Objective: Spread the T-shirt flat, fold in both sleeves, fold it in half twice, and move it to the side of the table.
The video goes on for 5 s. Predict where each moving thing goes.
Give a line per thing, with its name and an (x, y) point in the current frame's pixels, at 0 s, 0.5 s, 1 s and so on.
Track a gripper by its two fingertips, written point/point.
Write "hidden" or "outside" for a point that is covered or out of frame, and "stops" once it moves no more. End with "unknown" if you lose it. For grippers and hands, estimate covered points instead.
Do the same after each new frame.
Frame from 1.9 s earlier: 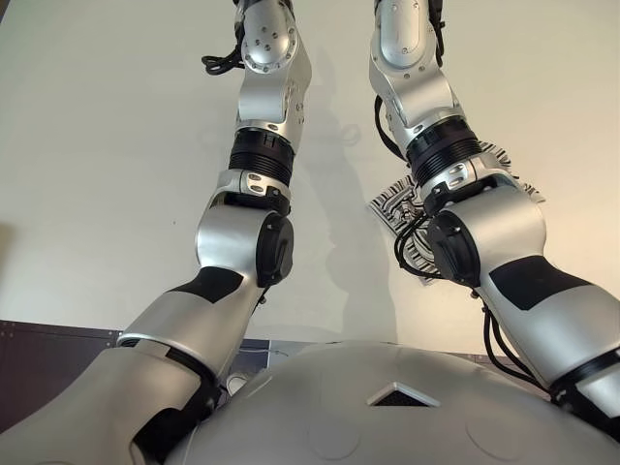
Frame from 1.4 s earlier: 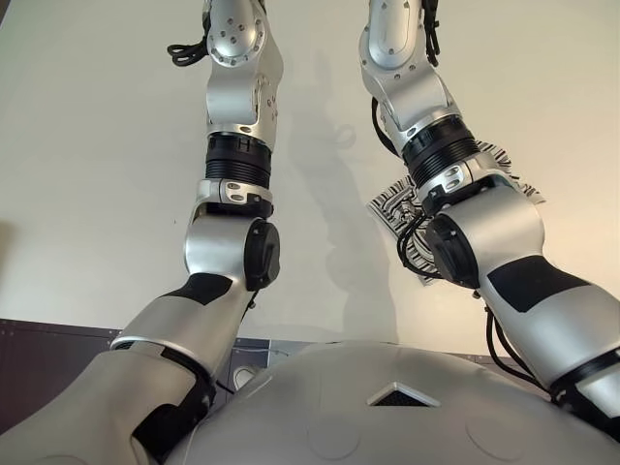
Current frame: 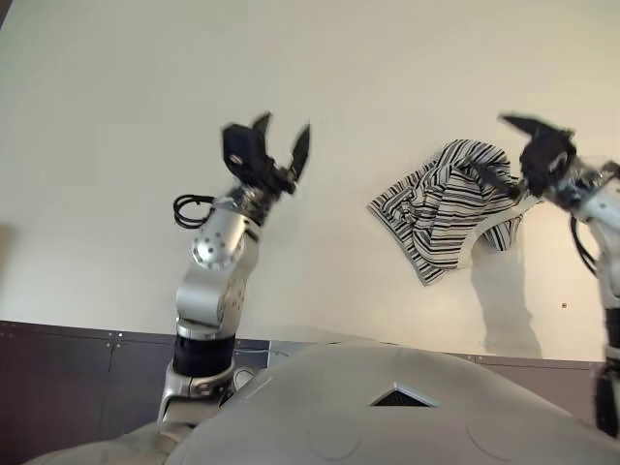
black and white striped T-shirt: (451, 205) (398, 192) (380, 185) (367, 182) (365, 188) (367, 190) (369, 190) (325, 195) (319, 189) (346, 173) (352, 171)
left gripper: (269, 112)/(309, 123) (318, 175)/(344, 201) (312, 181)/(335, 206) (274, 153)/(299, 184) (266, 182)/(287, 211) (261, 207)/(280, 236) (228, 177)/(249, 206) (143, 96)/(183, 109) (159, 101)/(198, 116) (250, 170)/(273, 201) (261, 162)/(285, 191)
right gripper: (500, 116)/(467, 160) (374, 193)/(362, 230) (478, 134)/(454, 171) (481, 127)/(451, 156) (466, 160)/(442, 191) (470, 158)/(447, 192) (480, 155)/(456, 191) (454, 150)/(431, 187) (460, 142)/(435, 178) (493, 132)/(465, 167) (480, 125)/(452, 159)

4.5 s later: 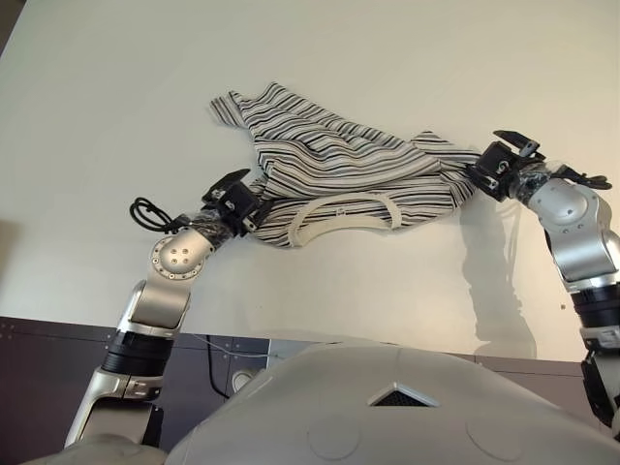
black and white striped T-shirt: (346, 173) (352, 171) (358, 169) (358, 167) (352, 167) (349, 168) (349, 168) (349, 168) (349, 169) (354, 131) (367, 34)
left gripper: (250, 170)/(273, 201) (261, 162)/(285, 191) (272, 154)/(297, 182) (263, 147)/(288, 171) (215, 171)/(248, 199) (220, 188)/(238, 217) (241, 191)/(247, 221) (250, 198)/(252, 220) (257, 211)/(255, 222) (260, 216)/(257, 225) outside
right gripper: (493, 132)/(465, 167) (480, 125)/(452, 159) (466, 118)/(439, 152) (460, 117)/(433, 151) (478, 163)/(452, 200) (464, 185)/(453, 222) (445, 191)/(443, 228) (440, 201)/(439, 230) (438, 204)/(440, 220) (436, 202)/(439, 213) outside

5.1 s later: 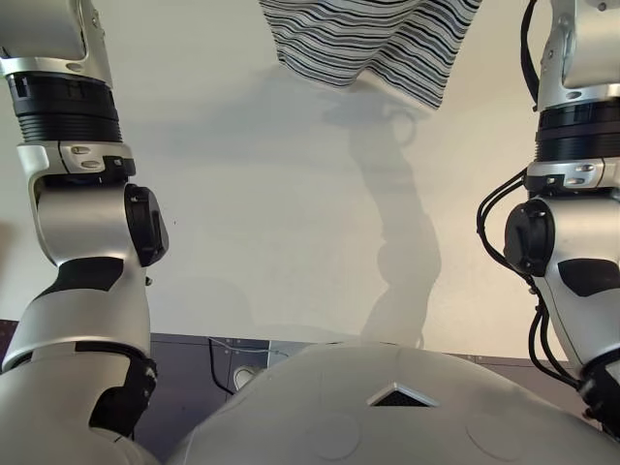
black and white striped T-shirt: (370, 15) (365, 81) (360, 148) (355, 215) (354, 214) (348, 211) (343, 209) (346, 205) (350, 202) (357, 199) (364, 195)
left gripper: outside outside outside (210, 284)/(226, 303) (245, 211)/(263, 228) (232, 194)/(252, 213) (253, 158)/(274, 175) (244, 156)/(266, 171) (234, 154)/(259, 166) (234, 170)/(252, 185) (235, 190)/(246, 210)
right gripper: outside outside outside (499, 213)/(485, 244) (481, 201)/(463, 228) (480, 180)/(462, 204) (444, 97)/(422, 116) (445, 115)/(423, 136) (445, 134)/(424, 157) (461, 133)/(436, 152) (481, 127)/(452, 142)

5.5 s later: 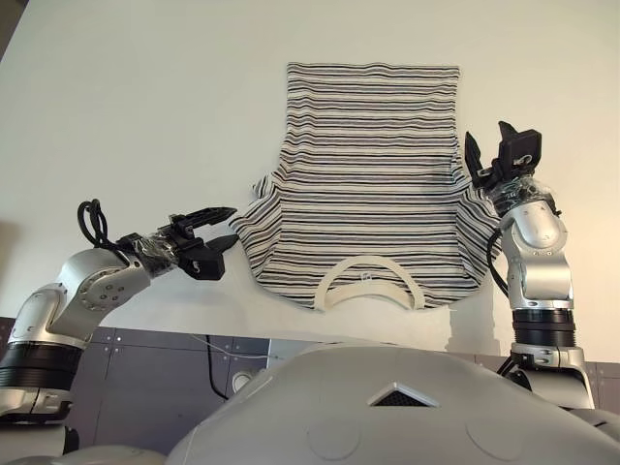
black and white striped T-shirt: (372, 192) (372, 192) (372, 192) (375, 191) (378, 190) (378, 191) (365, 196) (362, 197) stops
left gripper: (236, 210)/(239, 235) (233, 201)/(235, 228) (238, 220)/(236, 229) (261, 210)/(260, 222) (306, 224)/(302, 235) (304, 223)/(314, 243) (239, 181)/(278, 201) (200, 167)/(256, 183) (172, 163)/(241, 175) (155, 161)/(232, 170) (159, 162)/(233, 173)
right gripper: (500, 121)/(467, 132) (488, 131)/(456, 139) (487, 136)/(456, 143) (488, 141)/(459, 149) (488, 139)/(459, 148) (513, 130)/(482, 142) (535, 233)/(514, 252) (522, 248)/(510, 270) (501, 233)/(496, 257) (484, 231)/(486, 250) (465, 232)/(470, 244)

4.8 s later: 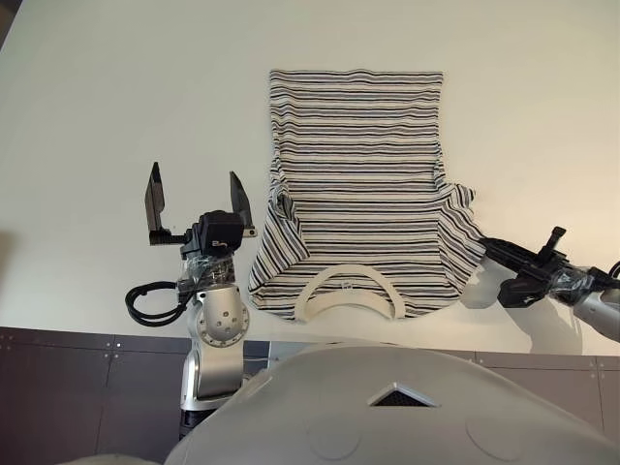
black and white striped T-shirt: (362, 197) (356, 197) (355, 196) (354, 196) (354, 196) (354, 191) (356, 180) (357, 167) (353, 154) (356, 150) (378, 206)
left gripper: (156, 162)/(232, 171) (164, 163)/(236, 175) (205, 192)/(244, 225) (242, 222)/(252, 269) (263, 252)/(260, 285) (274, 248)/(266, 271) (271, 193)/(269, 210) (269, 139)/(272, 152) (258, 100)/(267, 109) (184, 76)/(206, 78) (153, 118)/(171, 114)
right gripper: (479, 240)/(483, 251) (445, 219)/(449, 232) (445, 247)/(444, 267) (443, 271)/(439, 294) (429, 277)/(432, 294) (426, 255)/(433, 269) (441, 192)/(444, 204) (447, 130)/(446, 142) (428, 79)/(420, 91) (434, 64)/(418, 83) (430, 217)/(434, 240)

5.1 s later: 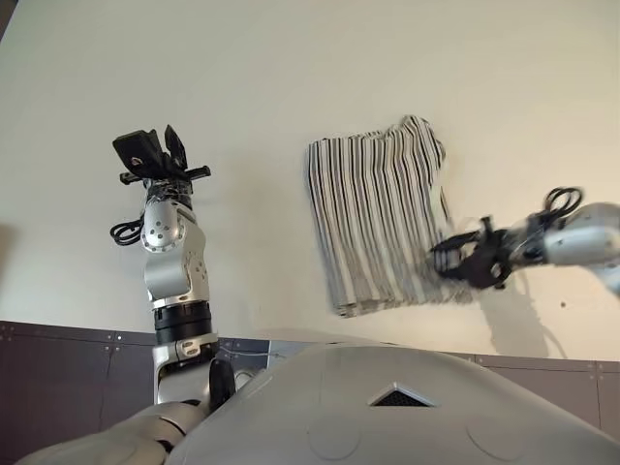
black and white striped T-shirt: (382, 220) (369, 200) (371, 197) (371, 197) (371, 197) (360, 214) (347, 189) (342, 165) (341, 160) (344, 146) (402, 113)
left gripper: (152, 130)/(169, 124) (179, 130)/(198, 132) (280, 221)/(287, 238) (310, 229)/(308, 259) (322, 251)/(316, 264) (310, 270)/(308, 282) (288, 191)/(291, 201) (258, 125)/(266, 134) (225, 113)/(240, 118) (219, 119)/(234, 120) (204, 125)/(219, 124)
right gripper: (431, 249)/(438, 272) (403, 228)/(407, 251) (464, 214)/(467, 239) (426, 237)/(442, 268) (422, 263)/(431, 282) (429, 258)/(432, 272) (416, 179)/(415, 189) (382, 129)/(377, 141) (343, 132)/(332, 149) (361, 105)/(341, 117) (393, 106)/(375, 118)

